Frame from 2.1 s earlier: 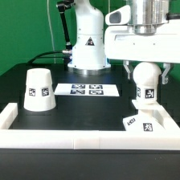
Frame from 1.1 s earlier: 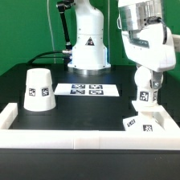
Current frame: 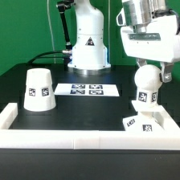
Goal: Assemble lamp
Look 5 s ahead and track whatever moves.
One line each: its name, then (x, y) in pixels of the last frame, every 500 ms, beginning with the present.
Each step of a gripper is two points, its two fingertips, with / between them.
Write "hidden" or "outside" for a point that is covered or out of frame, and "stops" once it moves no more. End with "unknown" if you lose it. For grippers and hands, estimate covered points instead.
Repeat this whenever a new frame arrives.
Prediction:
gripper: (147, 76)/(165, 79) (141, 77)/(168, 78) (135, 80)/(168, 75) (135, 81)/(164, 75) (144, 83)/(156, 77) (148, 84)/(149, 78) (159, 88)/(147, 82) (157, 88)/(148, 83) (150, 87)/(149, 83) (144, 86)/(157, 84) (141, 86)/(161, 84)

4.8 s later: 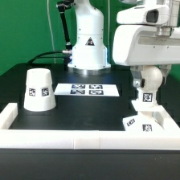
white lamp bulb: (148, 86) (147, 86) (146, 86) (146, 86) (146, 85) (146, 85) (144, 86) (141, 86) stops
white lamp base: (145, 122) (144, 121) (145, 122) (145, 122) (144, 121) (142, 121) (139, 121) (137, 122) stops
gripper: (142, 86)/(159, 84) (136, 85)/(161, 85) (133, 84)/(161, 86) (132, 84)/(159, 87) (137, 82)/(157, 87) (140, 82)/(154, 87) (142, 81)/(157, 88) (147, 76)/(169, 81) (151, 75)/(175, 80) (132, 78)/(161, 82) (111, 75)/(139, 78)

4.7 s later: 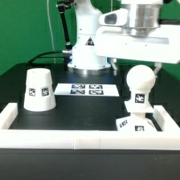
white lamp shade: (39, 91) (39, 91) (39, 91) (39, 91) (39, 91) (39, 91) (39, 91) (41, 90) (52, 87) (82, 70) (92, 65)
gripper: (121, 76)/(149, 79) (104, 75)/(132, 78) (70, 74)/(97, 76) (54, 72)/(80, 74) (46, 67)/(72, 68) (43, 73)/(69, 75) (44, 77)/(65, 79) (52, 78)/(55, 78) (63, 76)/(65, 76) (97, 57)/(98, 57) (107, 51)/(108, 51)

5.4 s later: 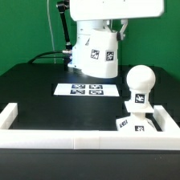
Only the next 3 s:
white lamp bulb: (141, 86) (141, 86) (141, 86) (140, 86) (139, 87) (137, 88) (137, 88)
white lamp shade: (102, 55) (117, 39) (139, 38) (140, 50) (141, 62) (140, 74) (138, 81)
gripper: (116, 39)/(118, 39) (136, 20)/(138, 20) (158, 23)/(160, 23) (159, 33)/(161, 33) (158, 45)/(160, 45) (157, 60)/(160, 60) (156, 66)/(158, 66)

